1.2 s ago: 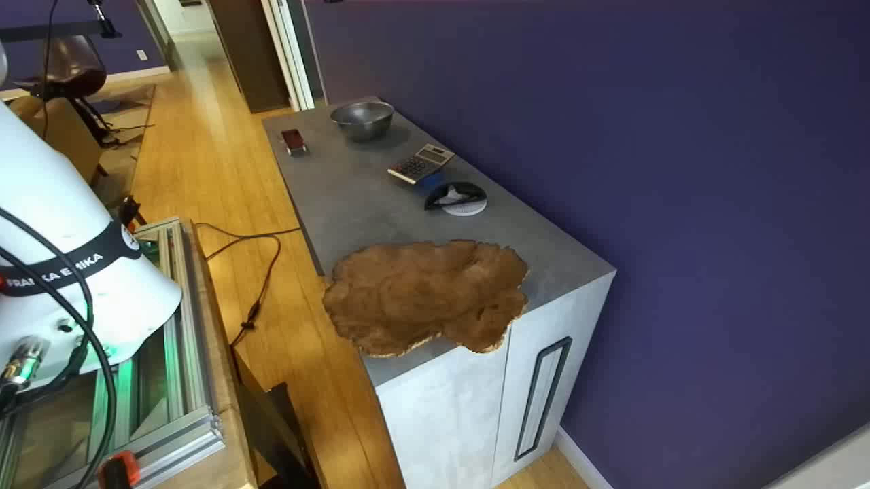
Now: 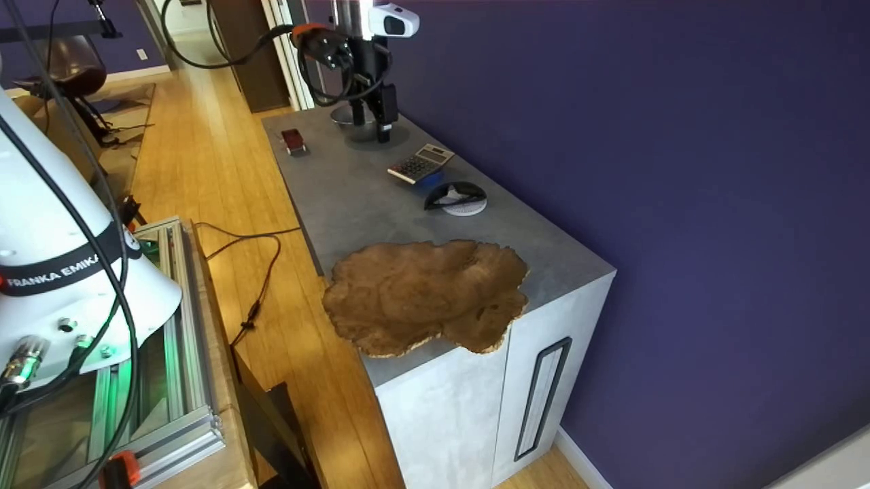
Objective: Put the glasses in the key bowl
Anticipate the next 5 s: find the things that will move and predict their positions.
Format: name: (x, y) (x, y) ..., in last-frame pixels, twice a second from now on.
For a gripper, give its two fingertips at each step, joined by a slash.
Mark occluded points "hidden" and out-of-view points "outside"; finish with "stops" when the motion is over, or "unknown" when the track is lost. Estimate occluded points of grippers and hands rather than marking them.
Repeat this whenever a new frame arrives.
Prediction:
black sunglasses: (455, 196) (455, 196) (455, 196) (455, 196) (455, 196) (455, 196) (455, 190) (449, 170) (424, 164) (447, 189) (484, 227)
black robot gripper: (385, 141)/(359, 125) (410, 155)/(385, 138) (436, 168)/(410, 151) (456, 181)/(430, 163) (451, 187)/(428, 168) (456, 196)/(439, 181) (457, 193)/(450, 185) (451, 173)/(444, 165) (428, 167)/(420, 159) (451, 191)/(443, 183) (487, 229)/(479, 220)

